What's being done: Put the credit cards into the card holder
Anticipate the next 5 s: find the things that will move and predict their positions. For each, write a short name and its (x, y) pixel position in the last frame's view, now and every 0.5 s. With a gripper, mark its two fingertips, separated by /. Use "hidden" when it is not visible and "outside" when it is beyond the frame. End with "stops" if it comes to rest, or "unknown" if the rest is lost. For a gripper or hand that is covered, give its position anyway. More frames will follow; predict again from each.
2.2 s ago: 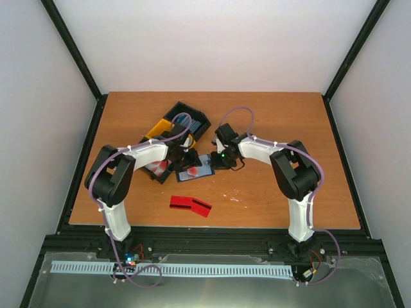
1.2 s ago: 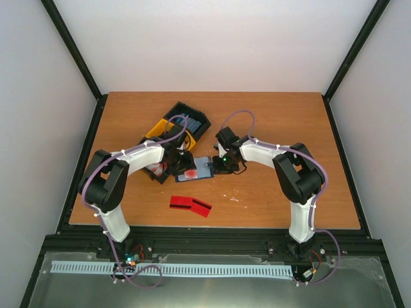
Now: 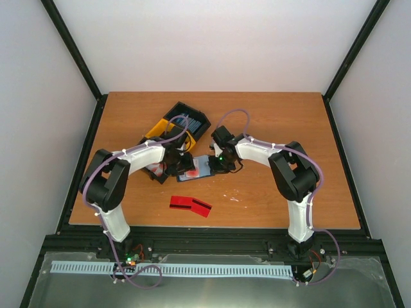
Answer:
white card with red circles: (191, 170) (192, 169) (194, 169) (194, 169) (192, 169) (194, 168) (193, 169) (194, 169) (197, 168) (201, 167) (201, 167)
robot's left gripper: (184, 173)/(195, 170) (187, 176)/(194, 174) (189, 176)/(192, 176) (190, 174)/(191, 174) (188, 174)/(188, 174) (190, 175)/(194, 174) (186, 171)/(194, 168) (186, 169)/(195, 166) (193, 167)/(200, 165) (191, 167)/(202, 164) (175, 176)/(188, 173)
robot's right gripper: (211, 173)/(215, 173) (211, 173)/(215, 173) (211, 173)/(214, 173) (211, 173)/(215, 173) (211, 173)/(215, 173) (211, 173)/(215, 173) (211, 173)/(215, 173) (211, 173)/(215, 173) (211, 173)/(215, 173) (213, 172)/(217, 172) (211, 158)/(219, 157)

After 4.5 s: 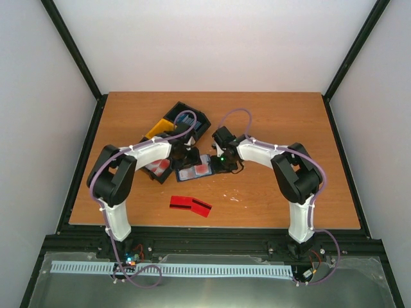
black and yellow card bins: (173, 141) (171, 140) (169, 139) (166, 138) stops
robot's left gripper: (191, 166)/(201, 163) (175, 177)/(187, 174) (173, 180)/(183, 178) (166, 173)/(179, 169) (167, 172)/(181, 167) (169, 172)/(181, 168) (171, 171)/(183, 167) (170, 177)/(182, 169) (178, 175)/(188, 167) (183, 169)/(192, 162) (180, 166)/(191, 160)
robot's right gripper: (214, 172)/(217, 171) (210, 158)/(219, 157) (211, 167)/(220, 164) (209, 169)/(217, 165) (211, 163)/(217, 160) (201, 161)/(208, 158) (204, 162)/(211, 161) (204, 162)/(212, 161) (203, 166)/(210, 166) (201, 171)/(208, 171) (201, 172)/(208, 172)

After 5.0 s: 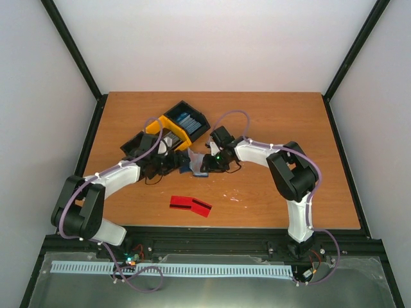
blue card holder: (195, 164) (197, 164) (198, 164) (199, 164) (200, 165) (200, 164) (198, 164) (200, 164) (201, 164) (204, 165) (207, 168)
robot's left gripper: (179, 166)/(190, 160) (188, 171)/(198, 166) (192, 164)/(201, 160) (196, 163)/(204, 158) (201, 164)/(210, 162) (189, 164)/(200, 162) (188, 166)/(201, 165) (191, 162)/(200, 163) (191, 163)/(199, 163) (191, 165)/(201, 164) (192, 167)/(202, 165)
robot's right gripper: (201, 172)/(208, 172) (200, 171)/(207, 172) (202, 169)/(210, 169) (214, 162)/(222, 163) (215, 159)/(221, 159) (215, 160)/(220, 158) (211, 168)/(216, 163) (207, 167)/(211, 162) (208, 167)/(210, 166) (211, 166)/(211, 165) (208, 163)/(209, 162)

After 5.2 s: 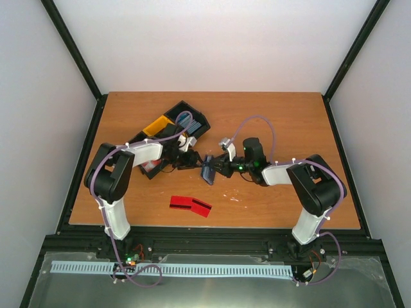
blue card holder: (208, 169) (211, 170) (215, 170) (218, 171) (216, 171) (215, 171) (213, 171) (213, 169) (221, 172) (229, 174) (236, 177)
robot's left gripper: (195, 167)/(204, 166) (202, 169)/(209, 168) (199, 170)/(206, 169) (188, 168)/(197, 166) (196, 165)/(205, 164) (203, 170)/(211, 170) (203, 176)/(207, 176) (203, 176)/(205, 176) (194, 169)/(202, 169) (185, 155)/(195, 153) (180, 154)/(191, 152)
robot's right gripper: (208, 164)/(210, 162) (208, 165)/(212, 161) (214, 155)/(221, 153) (217, 168)/(228, 168) (217, 174)/(227, 174) (214, 174)/(224, 175) (212, 173)/(221, 176) (208, 174)/(214, 177) (224, 162)/(226, 163) (262, 169)/(265, 168) (236, 183)/(243, 179)

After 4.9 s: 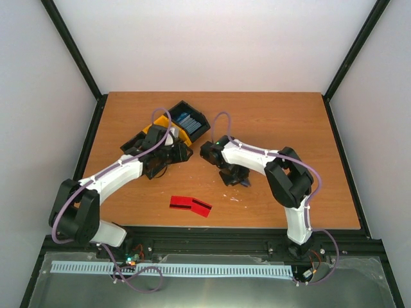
blue card holder: (236, 176) (234, 180) (234, 180) (234, 180) (234, 180) (234, 180) (233, 180) (227, 180) stops
robot's left gripper: (181, 154)/(192, 152) (179, 156)/(194, 153) (201, 173)/(213, 171) (207, 177)/(217, 174) (207, 178)/(217, 175) (208, 178)/(218, 174) (211, 177)/(221, 174) (214, 175)/(222, 172) stops
robot's right gripper: (240, 182)/(245, 178) (219, 172)/(234, 169) (233, 176)/(245, 173) (239, 174)/(240, 174) (237, 175)/(244, 173) (243, 173)/(245, 173) (241, 173)/(242, 173) (236, 177)/(236, 177) (233, 175)/(233, 175) (229, 176)/(230, 176) (232, 175)/(233, 175)

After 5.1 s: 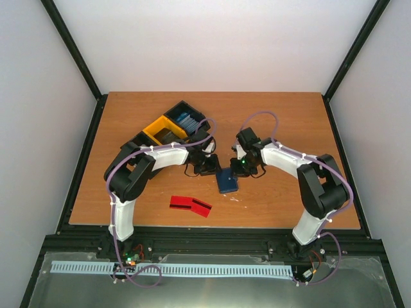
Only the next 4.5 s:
robot's right gripper: (233, 175)/(233, 175) (231, 178)/(231, 178) (227, 179)/(230, 179) (225, 178)/(230, 178) (225, 179)/(229, 179) (224, 178)/(229, 178) (228, 173)/(231, 173) (228, 178)/(231, 178) stops

